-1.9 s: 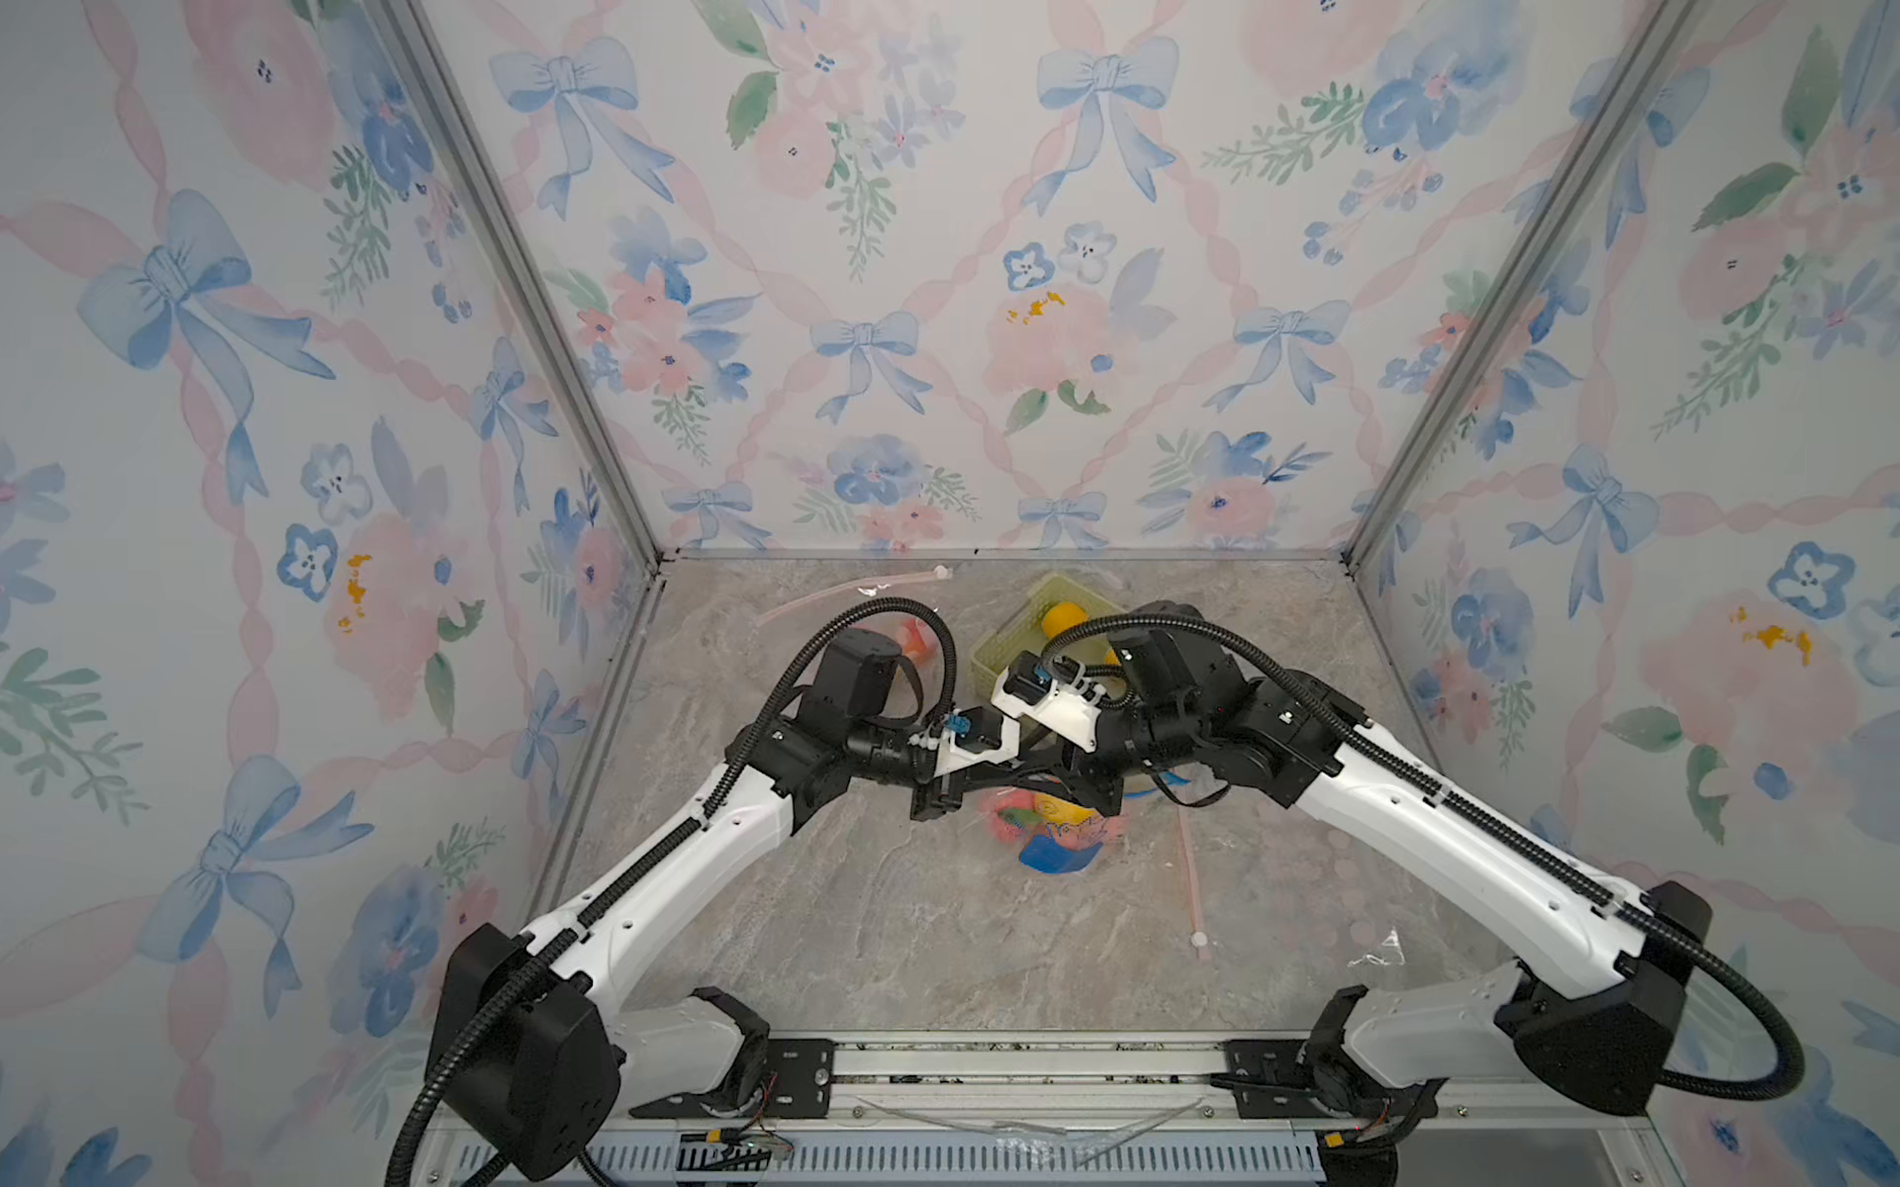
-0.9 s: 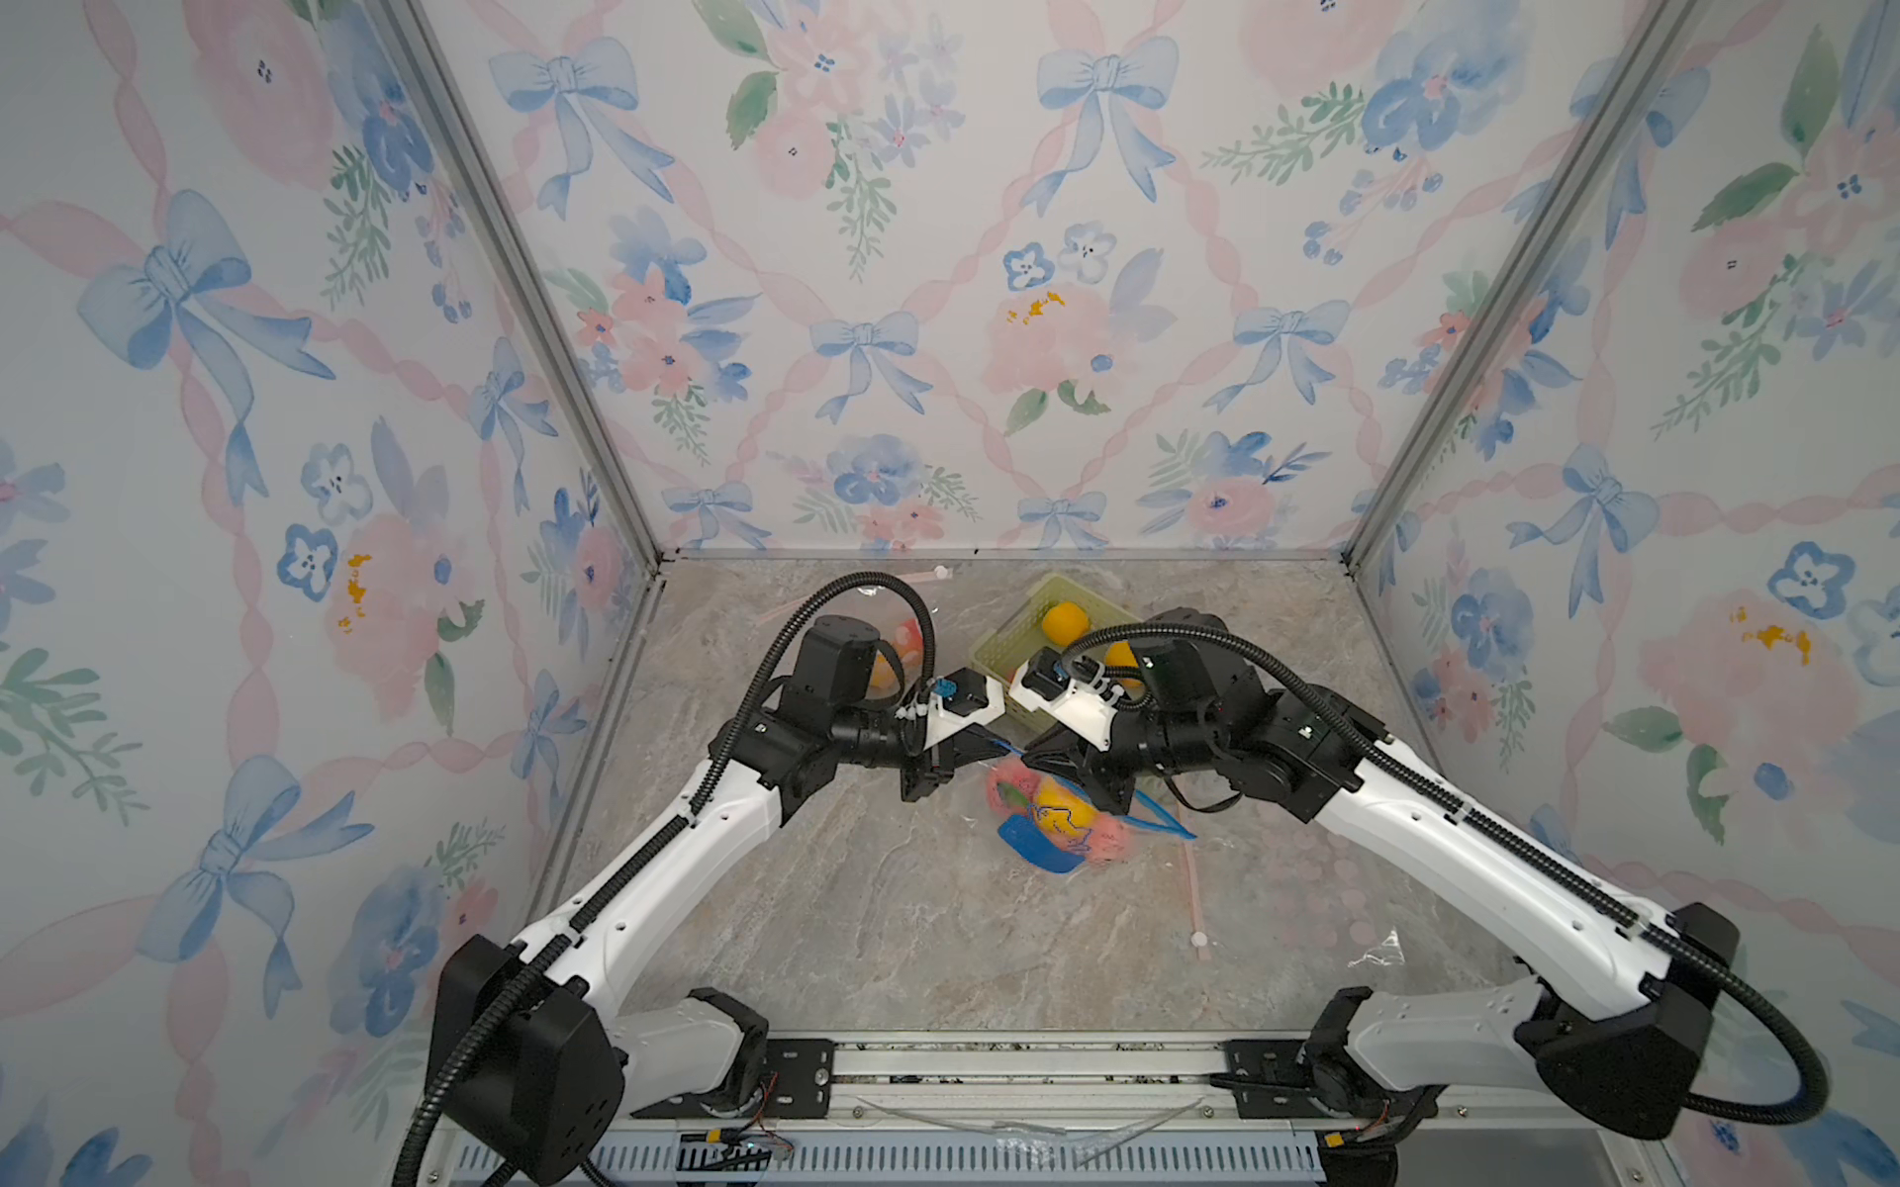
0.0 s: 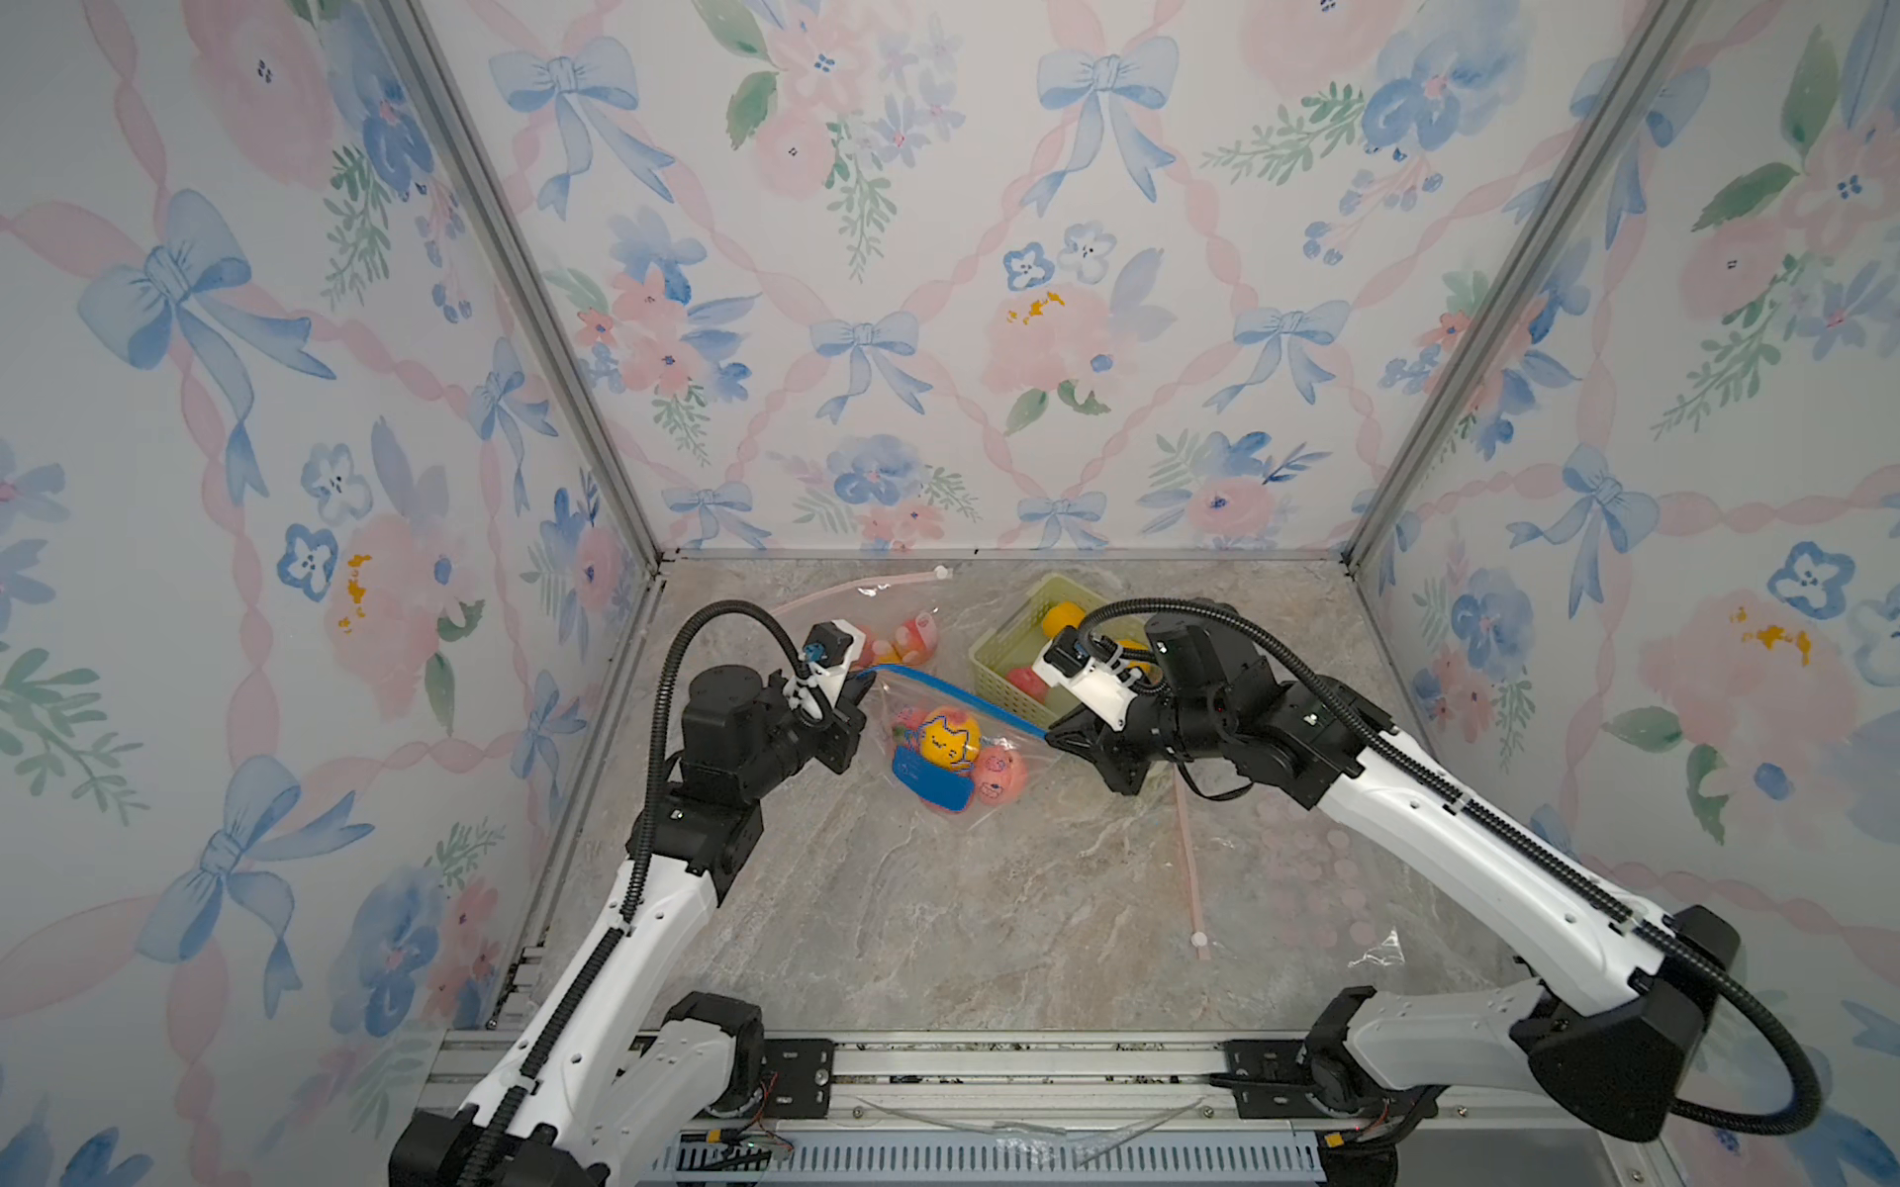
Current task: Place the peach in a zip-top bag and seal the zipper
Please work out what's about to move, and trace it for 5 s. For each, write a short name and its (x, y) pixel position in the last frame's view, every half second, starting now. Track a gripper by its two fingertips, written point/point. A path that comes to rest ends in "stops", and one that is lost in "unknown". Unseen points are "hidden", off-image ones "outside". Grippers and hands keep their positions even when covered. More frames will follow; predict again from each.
blue-zipper bag with cartoon print: (953, 742) (906, 718) stops
clear zip-top bag with pink zipper: (1286, 864) (1286, 864) (1286, 864) (1286, 864) (1286, 864) (1286, 864) (1286, 864) (1286, 864) (1290, 866) (1310, 819) (1222, 774)
robot's left gripper: (869, 675)/(870, 676) (824, 691)/(825, 691) (818, 706)/(820, 706) (790, 726)/(839, 729) (753, 677)/(825, 672) (767, 697)/(830, 691) (766, 711)/(827, 698) (768, 718)/(828, 703) (781, 722)/(840, 708) (827, 703)/(875, 686) (1010, 679)/(1062, 682)
robot's right gripper: (1051, 738)/(1054, 733) (989, 679)/(992, 675) (960, 661)/(963, 657) (947, 705)/(965, 679) (1002, 685)/(1037, 659) (1159, 847)/(1202, 843) (1187, 873)/(1225, 879) (1178, 867)/(1200, 872) (1203, 867)/(1204, 868) (1232, 809)/(1232, 809) (1163, 771)/(1164, 771)

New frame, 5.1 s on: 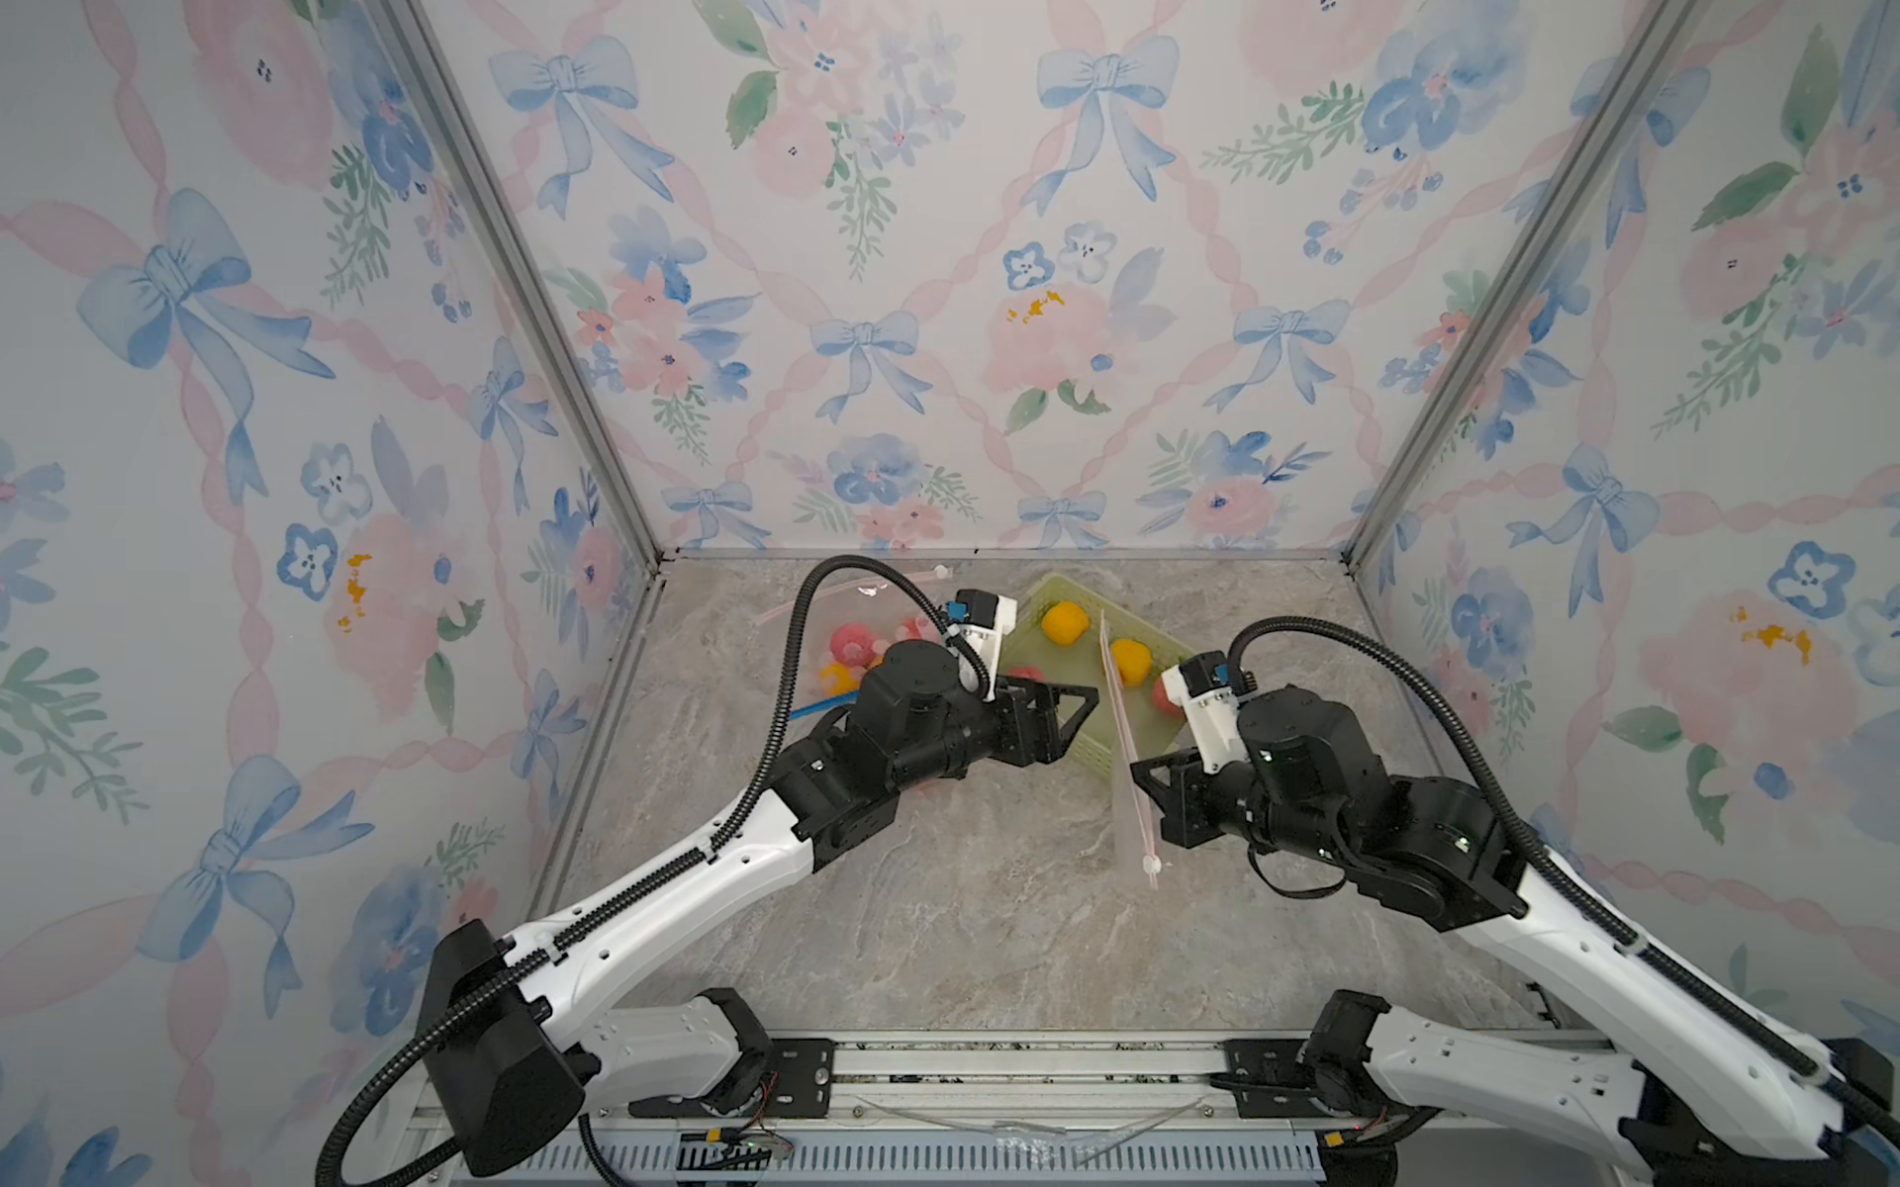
clear zip-top bag with pink zipper: (1199, 766) (1137, 757) (1122, 757) (1095, 762) (1056, 779) (1027, 772) (986, 789) (980, 807) stops
robot's left gripper: (1040, 688)/(1094, 696) (1029, 716)/(1082, 725) (1017, 724)/(1054, 728) (1035, 735)/(1036, 735) (1031, 748)/(1032, 748) (1009, 746)/(1010, 746) (971, 773)/(972, 773) (962, 790)/(963, 790) (971, 776)/(972, 776) (986, 784)/(987, 784) (953, 759)/(954, 759)
robot's right gripper: (1132, 771)/(1133, 771) (1080, 761)/(1081, 761) (1078, 760)/(1079, 759) (1085, 751)/(1086, 750) (1045, 746)/(1076, 738) (1051, 739)/(1083, 730) (1032, 786)/(1060, 777) (1019, 802)/(1059, 790) (1007, 759)/(1054, 746) (985, 763)/(1037, 747) (1049, 789)/(1092, 780)

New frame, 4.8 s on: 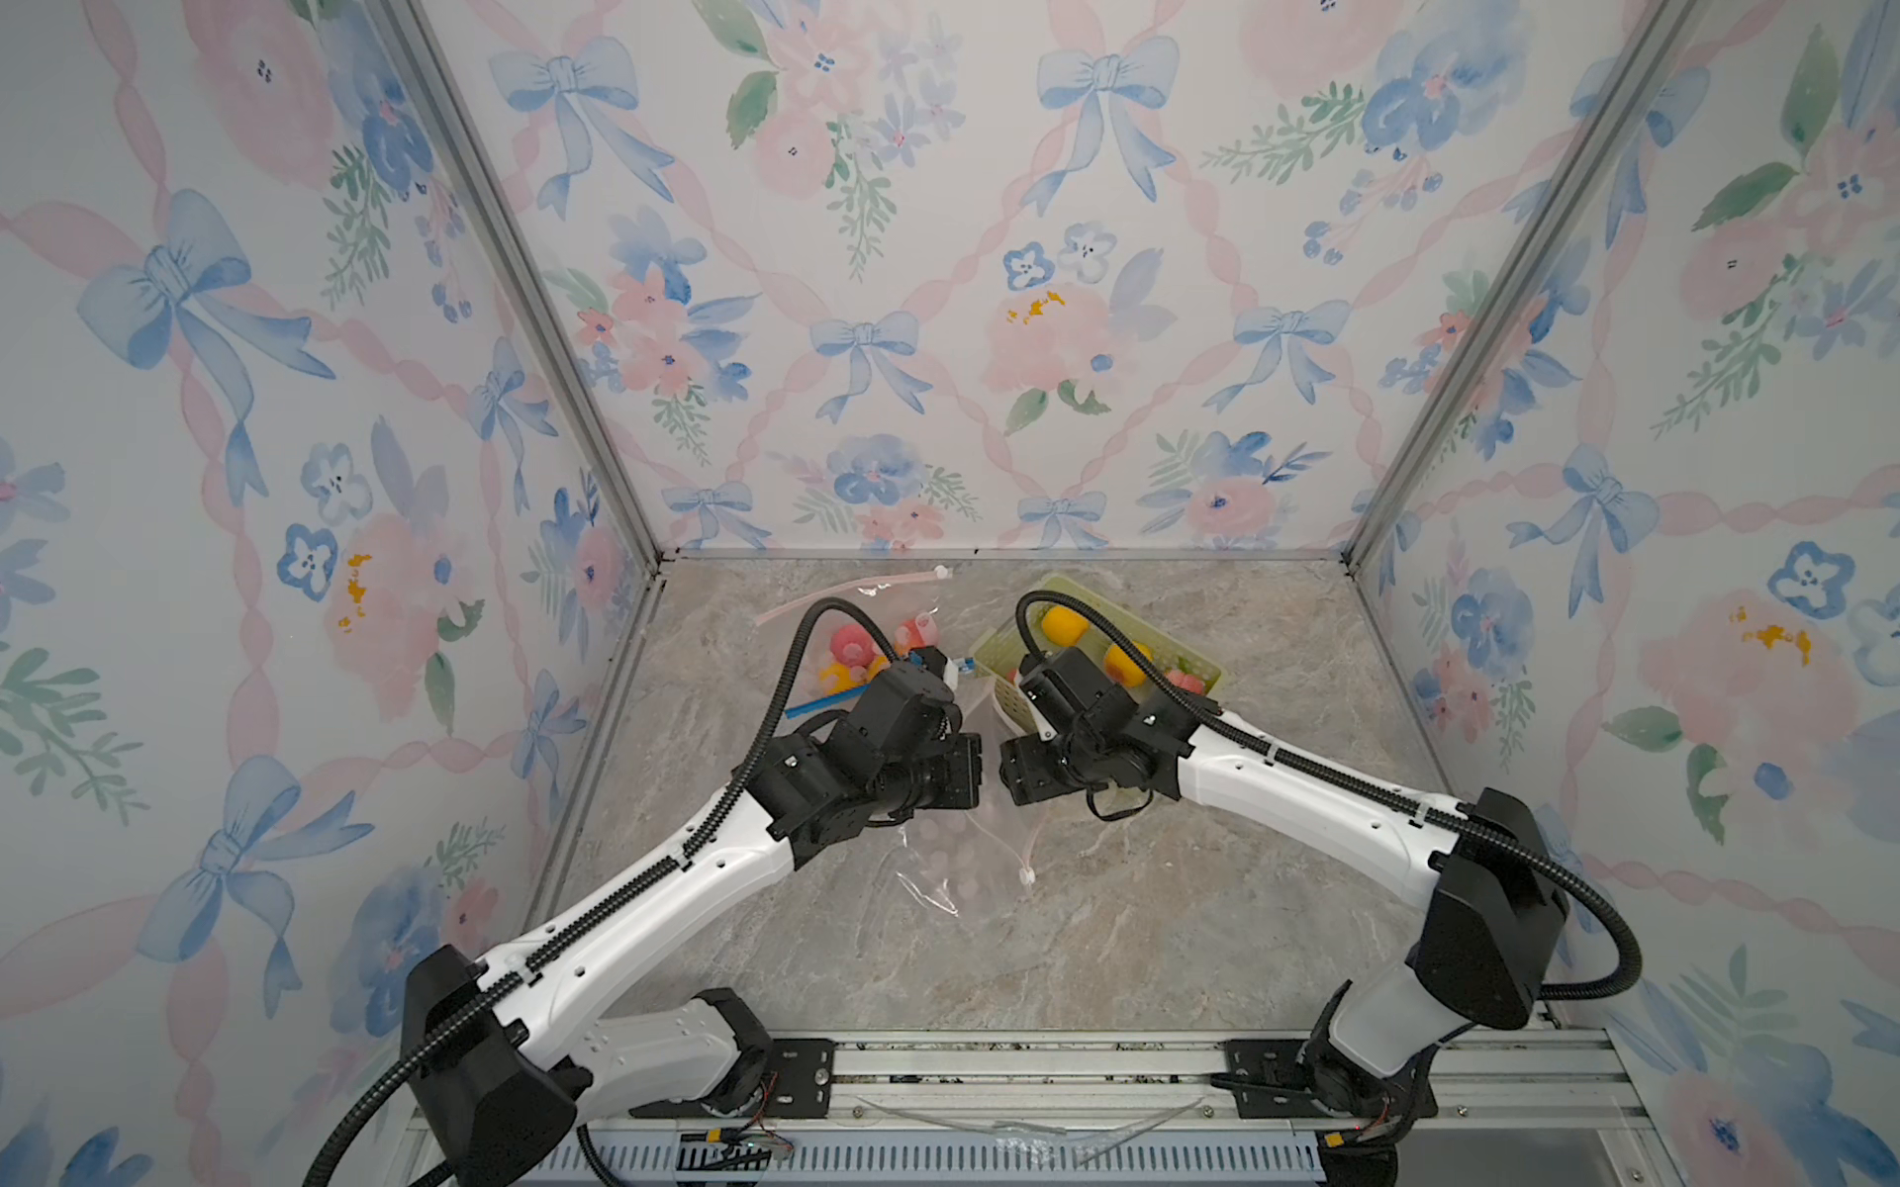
clear zip-top bag with pink zipper: (971, 807) (976, 810) (982, 811) (992, 803) stops
yellow peach: (1063, 623) (1063, 623) (1063, 623) (1063, 623) hidden hidden hidden hidden (1033, 680) (1026, 749) (999, 822)
robot's right gripper: (1005, 774)/(1056, 760) (1040, 804)/(1089, 790) (1019, 746)/(1071, 735) (1062, 639)/(1115, 644) (1036, 637)/(1090, 645) (1036, 623)/(1089, 636) (1044, 626)/(1085, 638) (1060, 640)/(1096, 649) (1034, 648)/(1075, 646) (985, 758)/(1034, 744) (996, 749)/(1056, 735)

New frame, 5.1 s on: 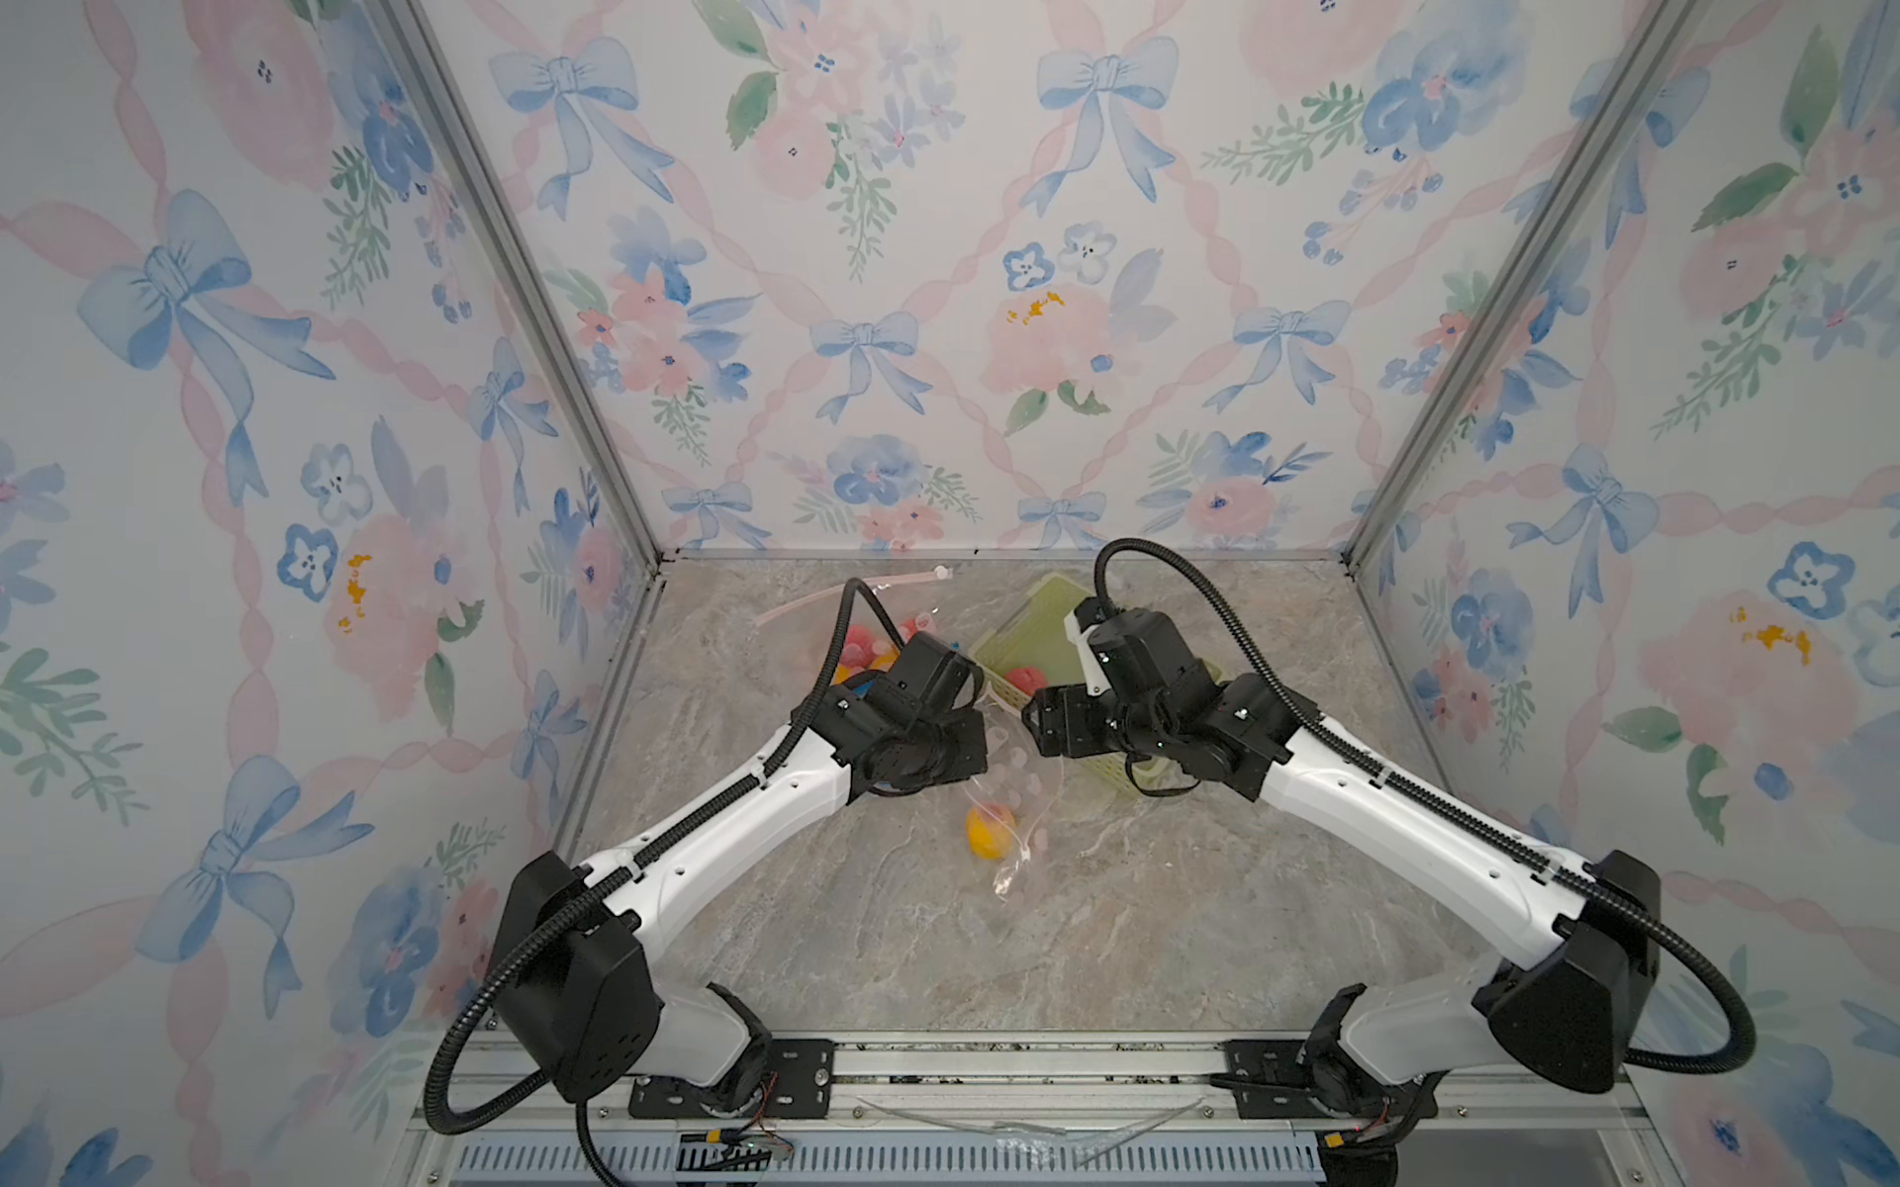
pink peach: (1024, 683) (1024, 683) (1024, 683) (1034, 688) (1047, 686) (1060, 675) (1028, 729) (1010, 765) (994, 783) stops
robot's right gripper: (1025, 715)/(1083, 708) (1063, 659)/(1116, 668) (1017, 669)/(1066, 678) (998, 676)/(1044, 681) (1014, 688)/(1051, 690) (1048, 639)/(1088, 639) (1007, 723)/(1049, 712) (987, 741)/(1043, 729) (1070, 677)/(1126, 678) (1113, 682)/(1172, 689) (1099, 666)/(1157, 669)

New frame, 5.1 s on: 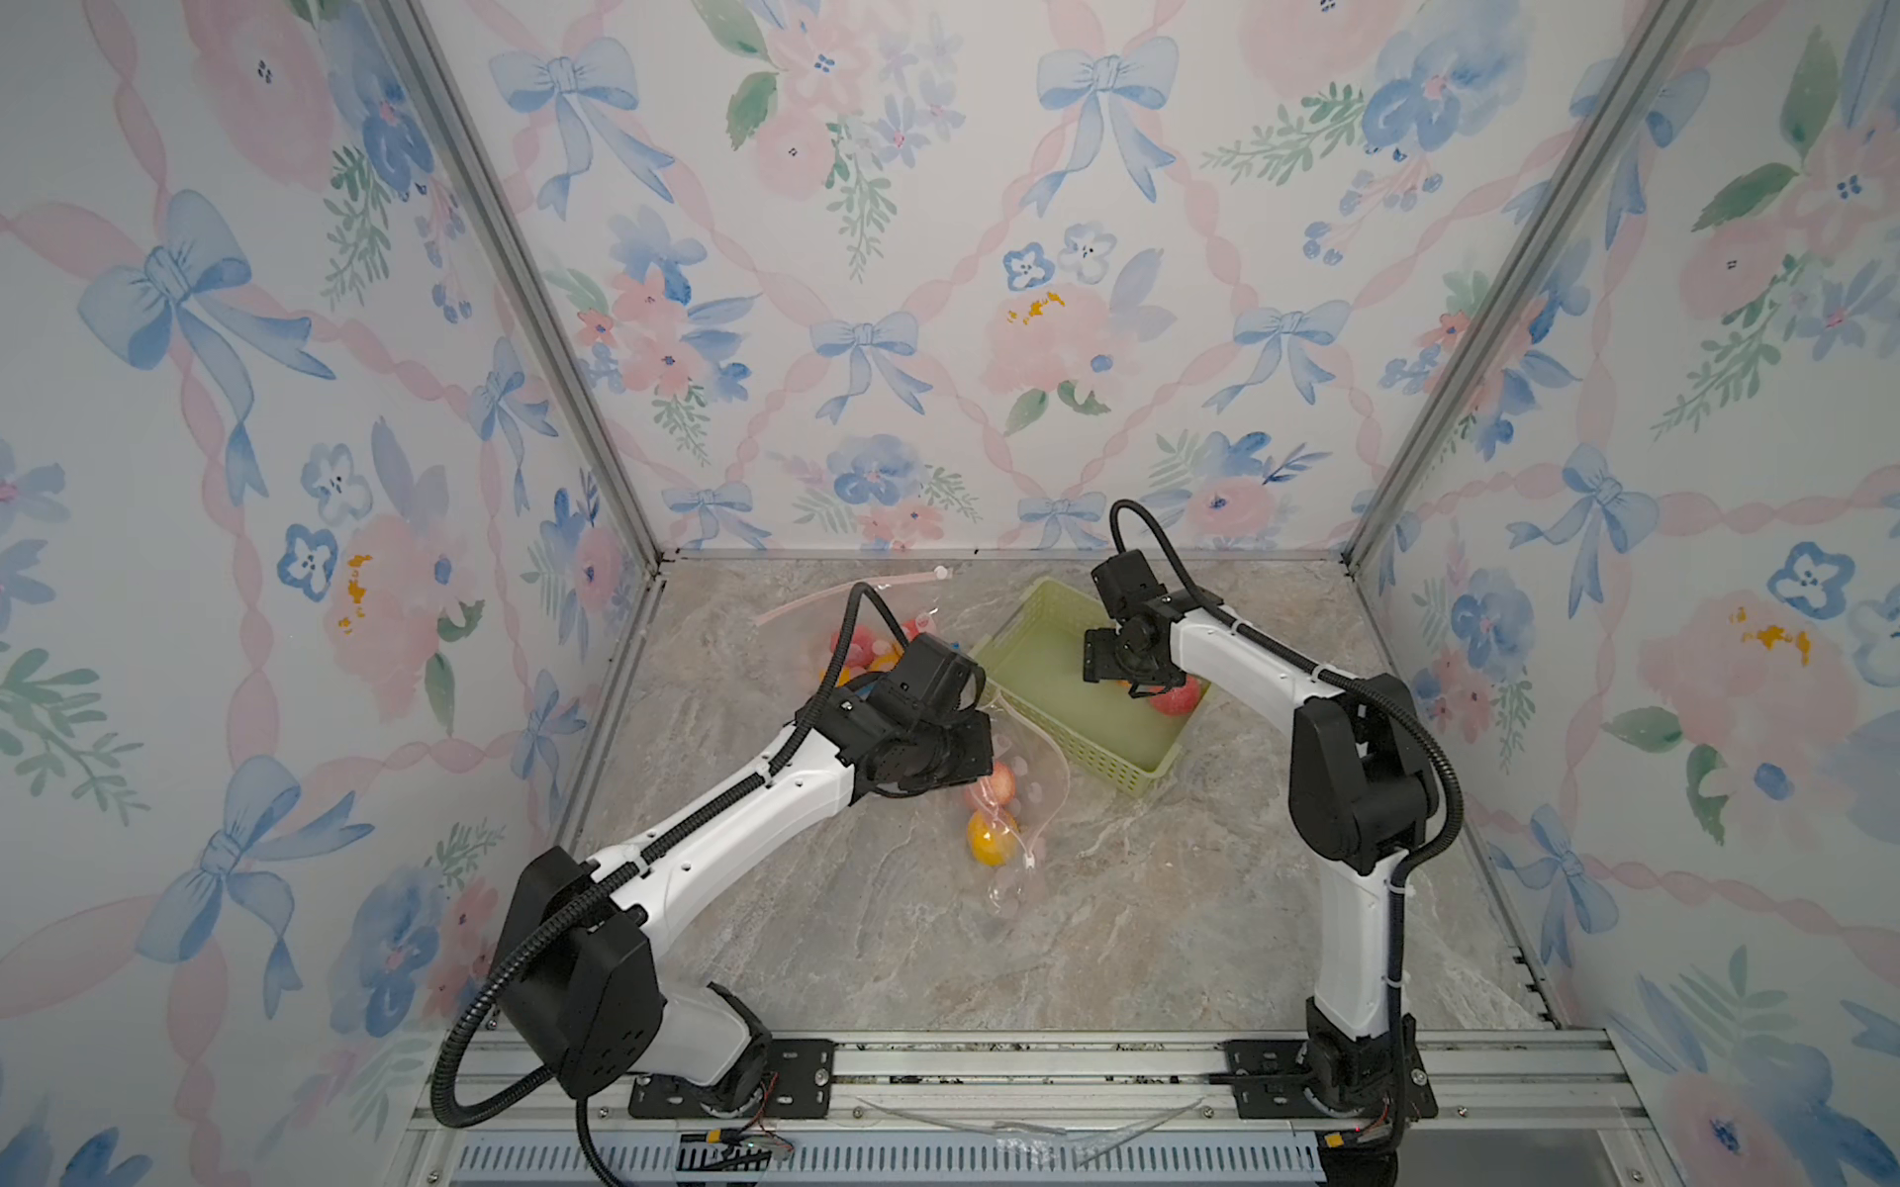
yellow peach: hidden hidden hidden (1107, 626) (1036, 727) (1024, 777) (1026, 792) stops
robot's right gripper: (1099, 666)/(1156, 668) (1102, 676)/(1148, 675) (1109, 675)/(1144, 674) (1092, 653)/(1131, 649) (1022, 756)/(1060, 742) (997, 782)/(1051, 764) (1072, 716)/(1130, 710) (1156, 701)/(1219, 704) (1147, 689)/(1205, 688) (1141, 687)/(1197, 681) (1131, 702)/(1181, 694)

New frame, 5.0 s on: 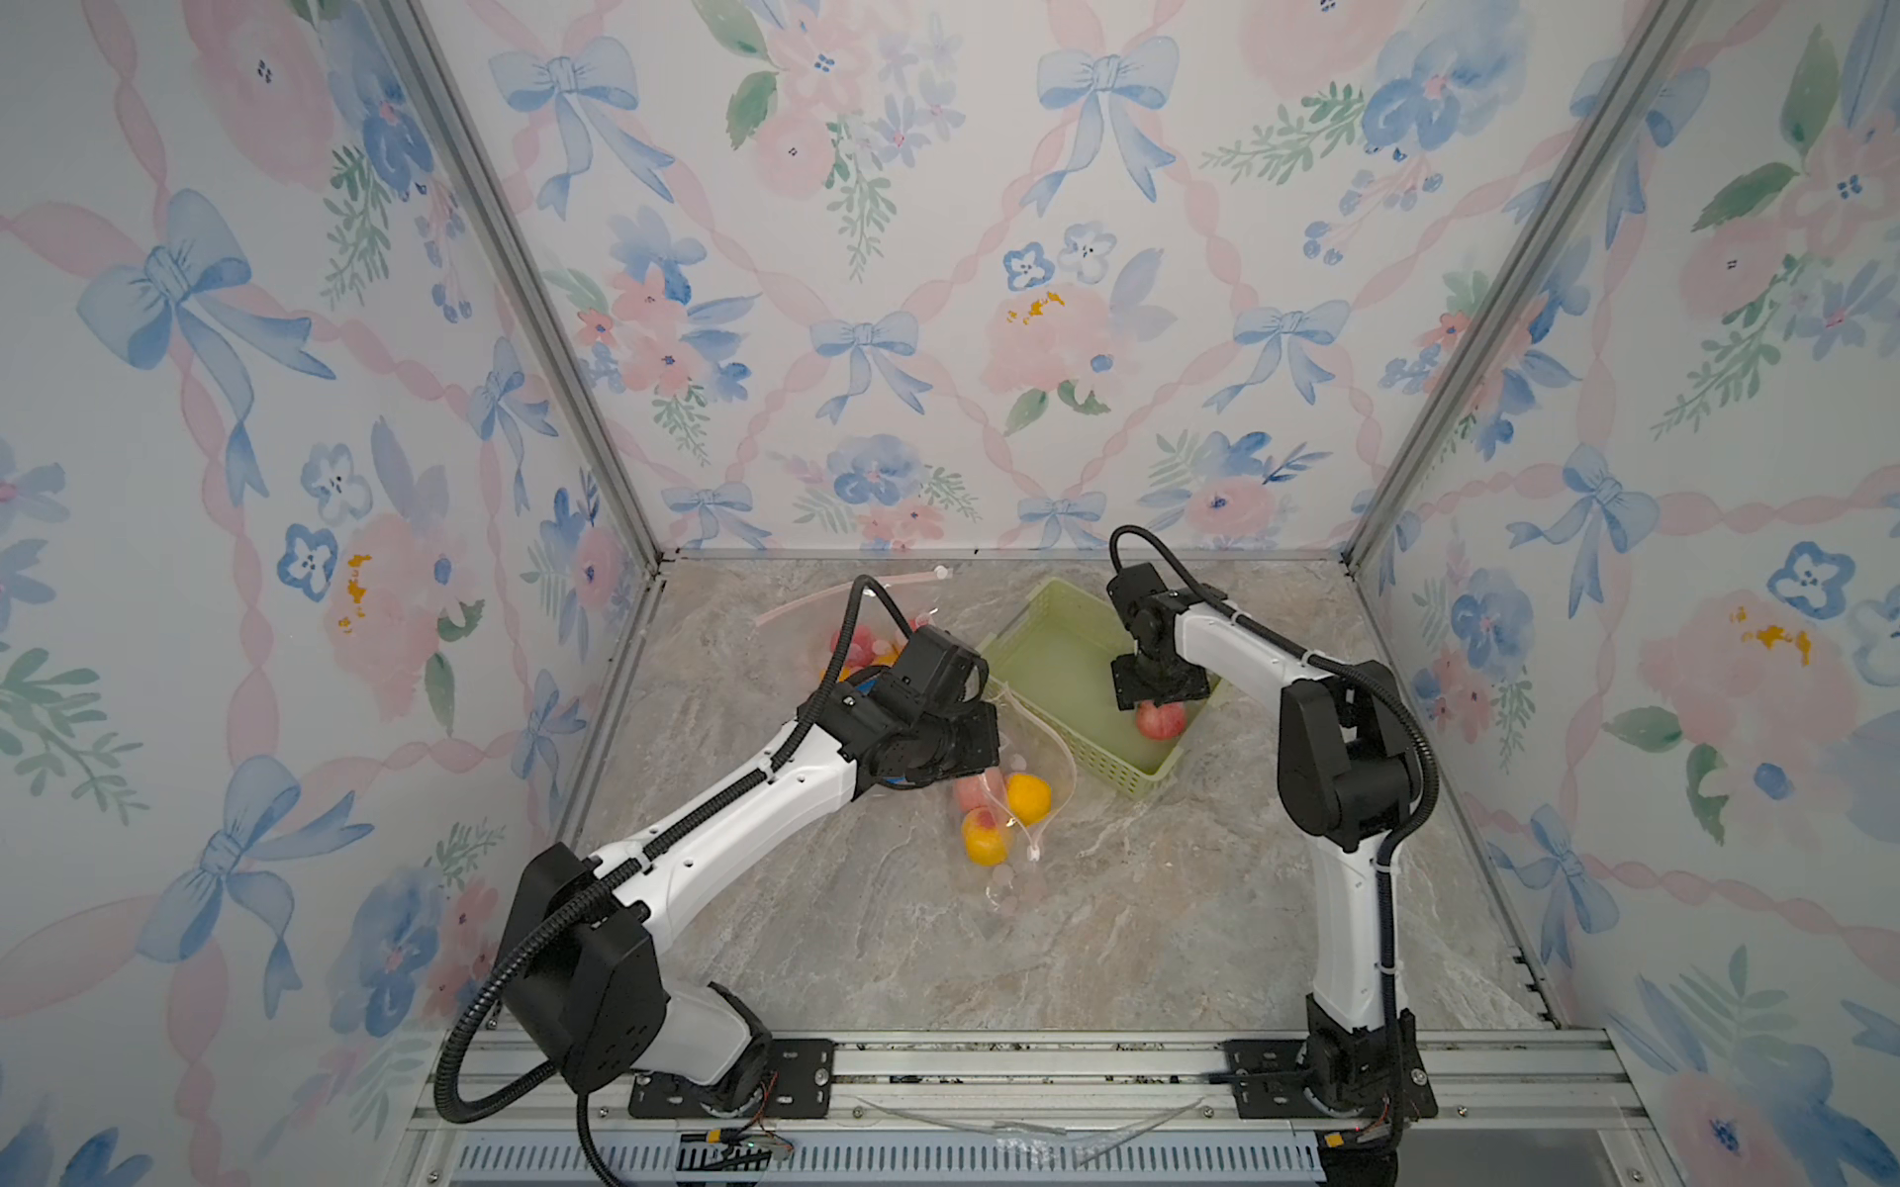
clear zip-top bag with pink zipper: (1012, 795) (1012, 795) (1012, 795) (1012, 795) (1012, 795) (1012, 795) (1012, 793) (1017, 787) (1025, 778) (1041, 790) (1057, 802)
yellow peach: (986, 840) (986, 840) (986, 840) (986, 840) (986, 840) (986, 840) (984, 842) (984, 834) (987, 820) (1005, 840) (1023, 859)
pink peach: (977, 795) (977, 795) (977, 795) (977, 795) (977, 795) (980, 795) (976, 793) (981, 790) (996, 788) (1012, 811) (1029, 834)
pink peach: (1161, 715) (1159, 719) (1156, 725) (1155, 730) (1110, 674) (1042, 721) (1038, 751) (1035, 762) (1034, 758) (1047, 779) (1060, 799)
robot's left gripper: (991, 751)/(992, 751) (991, 751)/(992, 751) (991, 751)/(992, 750) (991, 751)/(992, 750) (991, 751)/(992, 751) (994, 752)/(995, 752) (997, 747)/(998, 747) (999, 742)/(1000, 742) (1007, 738)/(1008, 738) (1036, 735)/(1037, 735) (1037, 742)/(1043, 744)
robot's right gripper: (1131, 702)/(1181, 694) (1118, 712)/(1172, 701) (1119, 721)/(1170, 708) (1131, 728)/(1163, 719) (1092, 669)/(1127, 662) (1023, 712)/(1054, 707) (997, 736)/(1045, 731) (1006, 725)/(1062, 717) (1077, 699)/(1129, 686) (1075, 721)/(1117, 705) (1090, 736)/(1092, 736)

